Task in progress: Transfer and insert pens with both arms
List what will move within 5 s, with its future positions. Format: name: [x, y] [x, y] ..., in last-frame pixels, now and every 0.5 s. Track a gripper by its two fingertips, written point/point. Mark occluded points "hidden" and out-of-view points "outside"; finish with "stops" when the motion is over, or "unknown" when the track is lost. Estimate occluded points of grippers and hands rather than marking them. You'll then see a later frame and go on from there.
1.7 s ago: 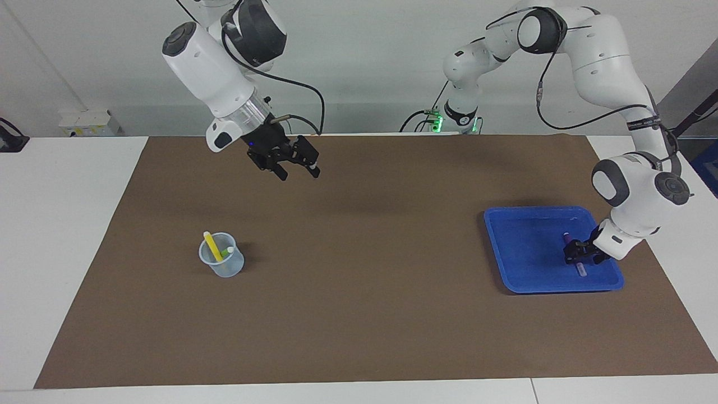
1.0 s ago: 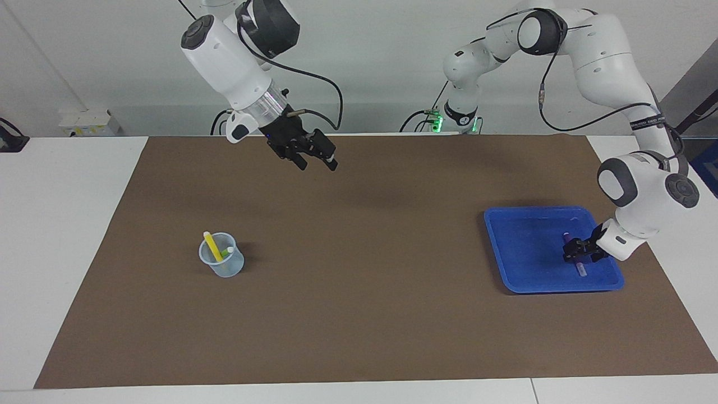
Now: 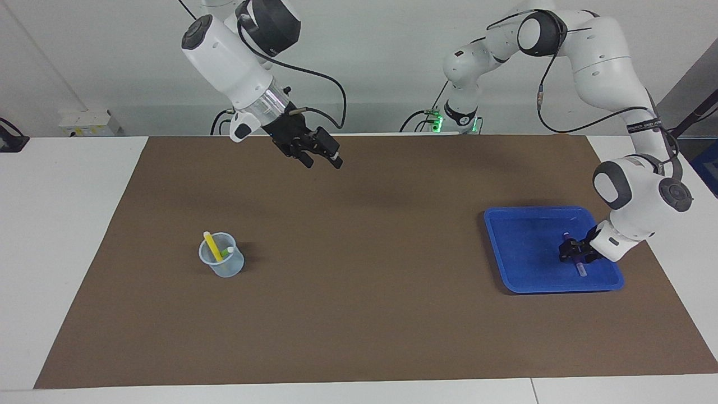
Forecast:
purple pen: [574, 255] [574, 252] [574, 248] [572, 245] [560, 240] [524, 219] [496, 205] [463, 197] [435, 191] [415, 188] [403, 183]
robot's left gripper: [563, 260]/[587, 261] [570, 260]/[581, 261] [572, 259]/[578, 259] [571, 250]/[577, 251] [548, 242]/[553, 243] [523, 225]/[527, 223] [497, 212]/[500, 209] [464, 204]/[466, 200] [437, 198]/[438, 193] [413, 194]/[414, 189] [390, 185]/[391, 180]
robot's right gripper: [312, 165]/[339, 166] [317, 164]/[344, 164] [317, 164]/[344, 164] [321, 163]/[348, 163] [323, 163]/[349, 164] [330, 161]/[355, 162] [339, 160]/[362, 162] [353, 155]/[377, 158] [370, 153]/[394, 156] [377, 162]/[400, 165] [380, 167]/[400, 170]

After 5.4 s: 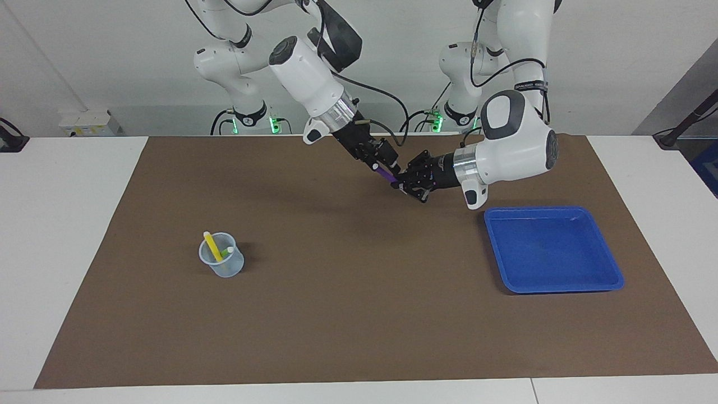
purple pen: [390, 180] [390, 180] [392, 180] [392, 180] [373, 184] [329, 193] [263, 207] [239, 218] [229, 234] [220, 248] [221, 247]
robot's left gripper: [393, 187]/[394, 181] [393, 187]/[395, 181] [395, 187]/[396, 182] [395, 187]/[396, 182] [406, 198]/[411, 172] [429, 203]/[442, 181] [450, 203]/[476, 190] [479, 204]/[513, 198] [497, 197]/[532, 191] [508, 171]/[545, 166] [520, 166]/[562, 166]
robot's right gripper: [378, 169]/[397, 172] [382, 173]/[392, 175] [385, 174]/[389, 175] [385, 174]/[389, 174] [357, 179]/[362, 178] [311, 189]/[317, 187] [247, 204]/[254, 202] [209, 220]/[216, 217] [210, 227]/[216, 224] [205, 232]/[220, 225] [198, 217]/[235, 201]

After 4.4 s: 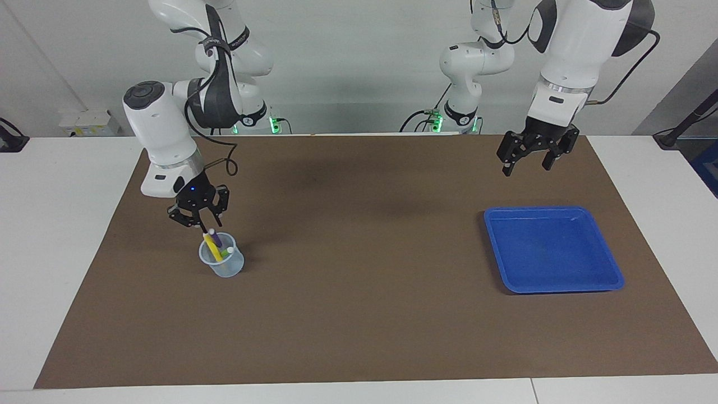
robot's left gripper: [508, 174]/[545, 168] [519, 166]/[560, 166] [522, 165]/[564, 165] [526, 158]/[569, 160] [523, 158]/[566, 160] [518, 157]/[561, 160] stops
robot's right gripper: [207, 231]/[218, 226] [196, 223]/[232, 207] [200, 151]/[241, 138] [199, 147]/[240, 136] [203, 153]/[244, 143] [185, 137]/[227, 129] [171, 145]/[213, 139] [139, 146]/[182, 143] [144, 146]/[187, 142] [143, 147]/[187, 143] [148, 150]/[191, 145]

